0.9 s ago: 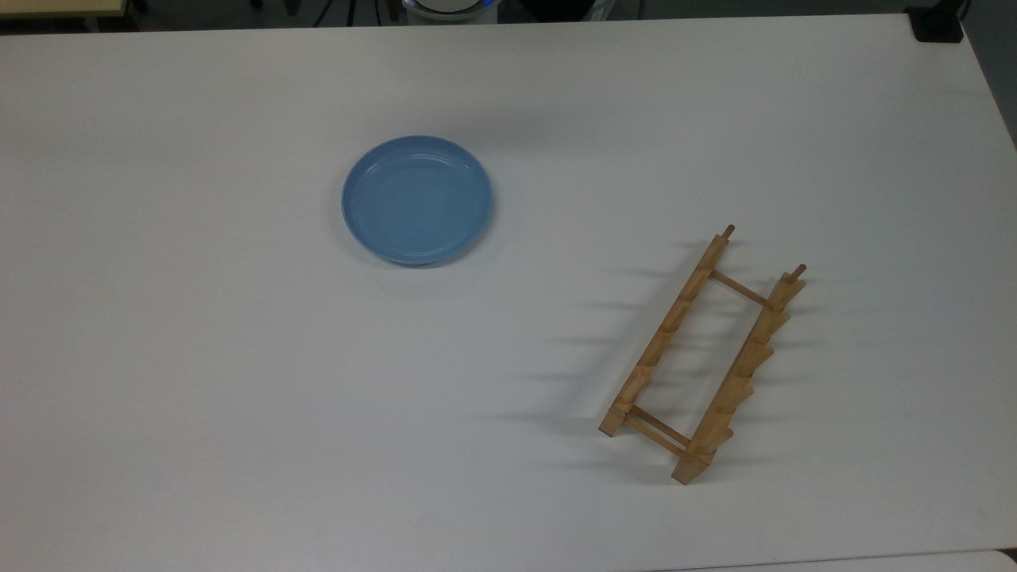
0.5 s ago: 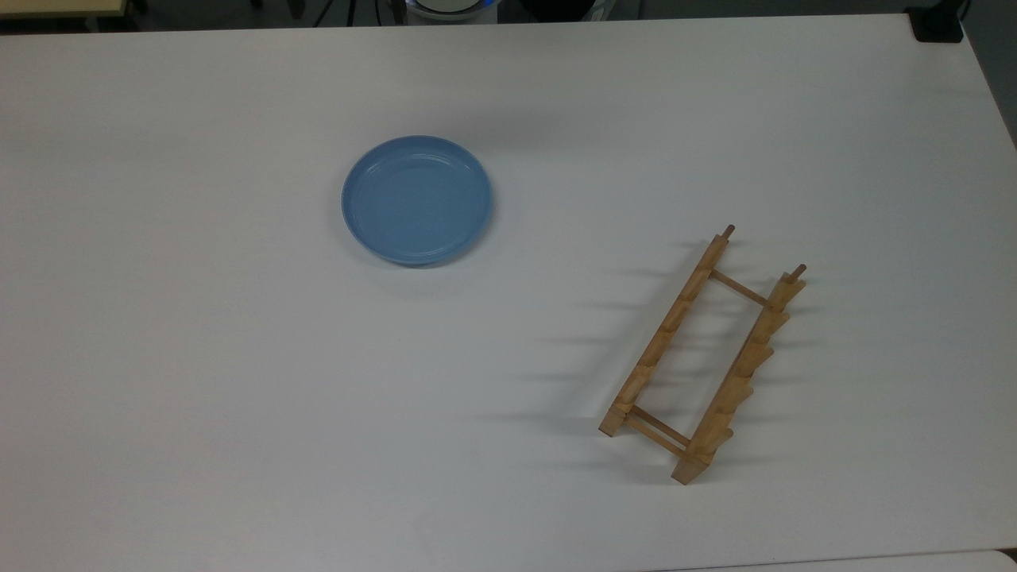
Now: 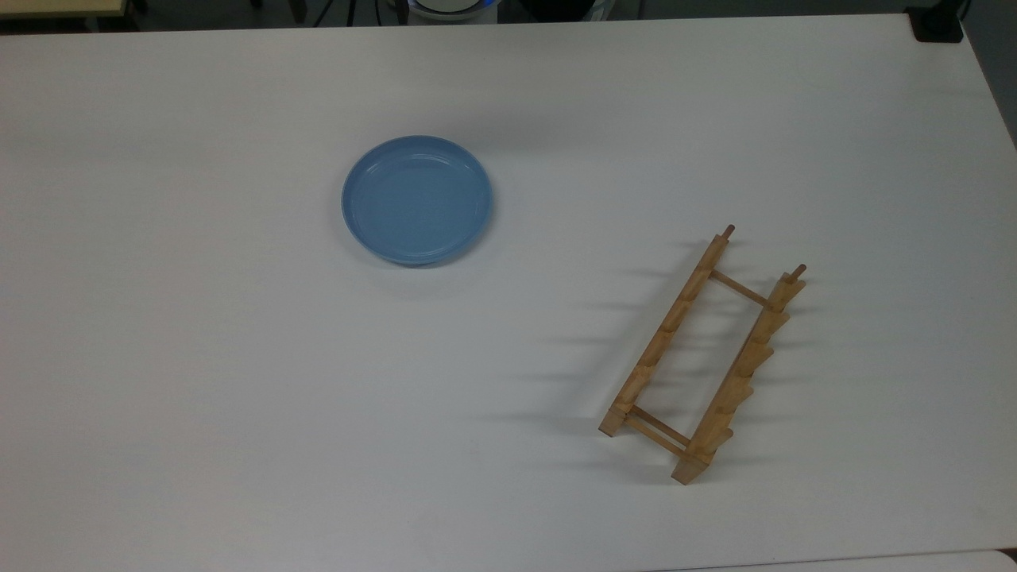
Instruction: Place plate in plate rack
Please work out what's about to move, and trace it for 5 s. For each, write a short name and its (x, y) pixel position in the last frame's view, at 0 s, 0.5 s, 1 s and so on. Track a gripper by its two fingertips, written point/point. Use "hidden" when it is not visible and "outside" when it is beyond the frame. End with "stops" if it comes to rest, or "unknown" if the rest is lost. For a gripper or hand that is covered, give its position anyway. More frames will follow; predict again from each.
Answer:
blue plate: (416, 200) (416, 200) (416, 200) (416, 200) (417, 200) (423, 207) (426, 242) (450, 242) (511, 220) (605, 215) (742, 188)
gripper: (306, 19)/(398, 21) (278, 62)/(363, 57) (279, 153)/(352, 151) (282, 187)/(350, 190) (318, 210)/(378, 220) (353, 220)/(377, 225) (359, 230)/(366, 232) (348, 224)/(353, 225) (406, 183)/(412, 184) (512, 161)/(517, 162) (678, 129)/(682, 131)

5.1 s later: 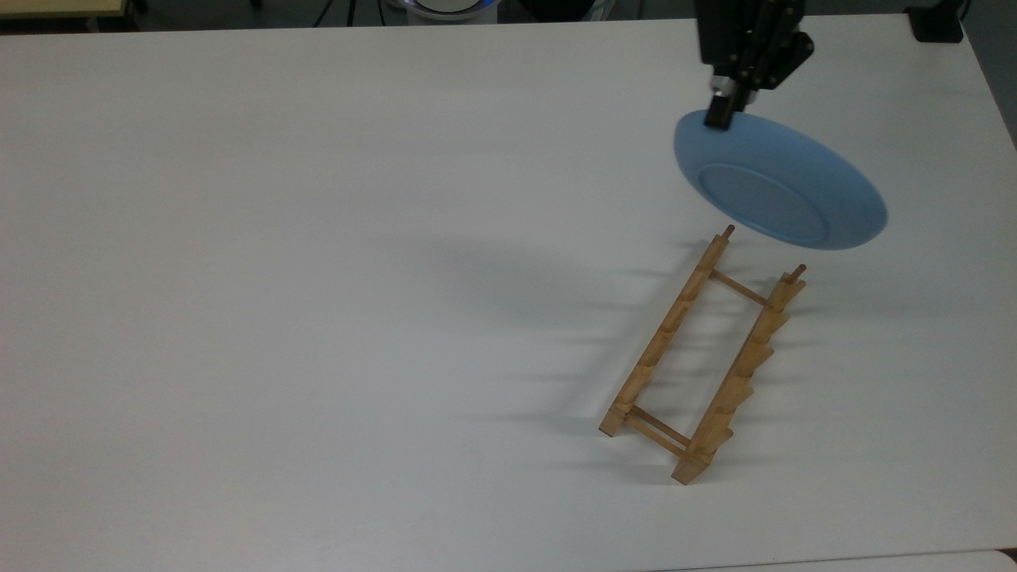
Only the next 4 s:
blue plate: (780, 180) (773, 230) (768, 243) (744, 258) (749, 268) (758, 275) stops
gripper: (710, 127)/(713, 128) (728, 180)/(731, 182) (731, 196)/(733, 198) (729, 208)/(739, 215) (718, 194)/(752, 216) (667, 137)/(739, 166) (562, 41)/(653, 76) outside/(496, 21) outside/(406, 20)

